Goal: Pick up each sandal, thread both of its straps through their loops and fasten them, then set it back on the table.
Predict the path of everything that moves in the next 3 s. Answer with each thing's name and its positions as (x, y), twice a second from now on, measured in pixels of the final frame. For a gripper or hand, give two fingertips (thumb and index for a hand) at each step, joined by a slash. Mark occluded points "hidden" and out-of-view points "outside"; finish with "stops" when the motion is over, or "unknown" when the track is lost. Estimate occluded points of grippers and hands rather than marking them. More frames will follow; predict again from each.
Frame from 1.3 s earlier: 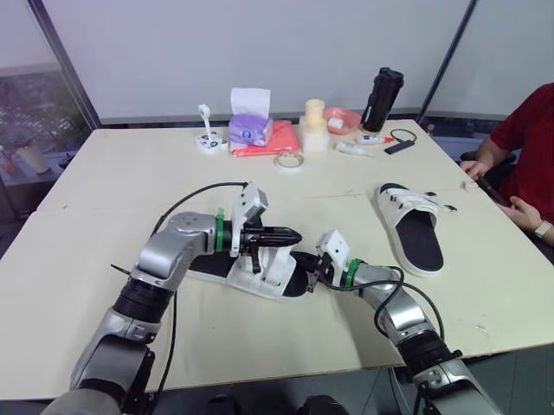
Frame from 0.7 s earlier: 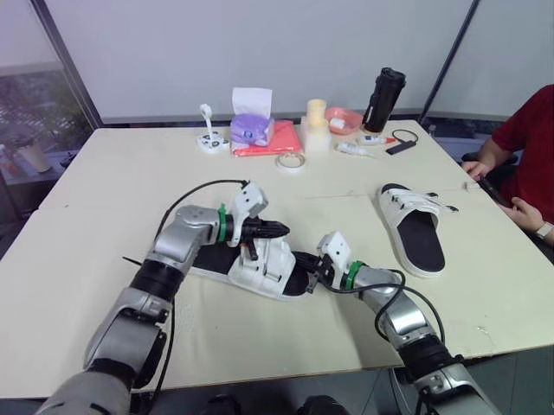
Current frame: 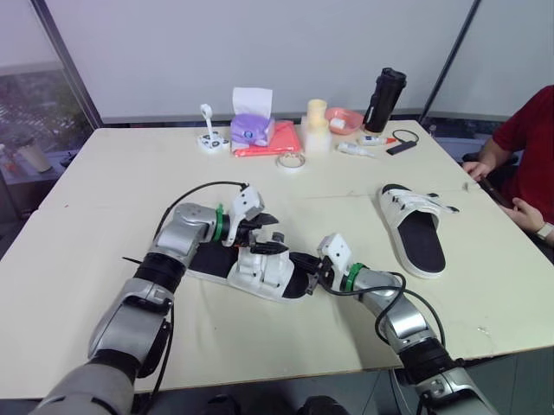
white sandal with black insole: (248, 268) (252, 265) (259, 260) (263, 260) (280, 220) (279, 174) (251, 197)
left gripper: (279, 221)/(288, 248) (251, 217)/(264, 237) (242, 247)/(252, 258) (273, 248)/(279, 252) (290, 204)/(295, 205) (288, 151)/(292, 150) (261, 166)/(265, 167)
right gripper: (289, 253)/(288, 257) (305, 253)/(304, 257) (328, 268)/(327, 272) (332, 285)/(331, 289) (333, 274)/(332, 277) (330, 257)/(330, 260) (329, 259)/(328, 261)
hand on the left: (471, 176)/(463, 167) (488, 169)/(480, 160) (506, 167)/(497, 157) (506, 170)/(499, 160) (516, 178)/(508, 170) (529, 189)/(526, 187) (531, 189)/(536, 194)
hand on the right: (513, 200)/(500, 207) (532, 194)/(516, 201) (551, 194)/(534, 201) (551, 198)/(536, 204) (550, 205)/(542, 210) (546, 209)/(547, 217) outside

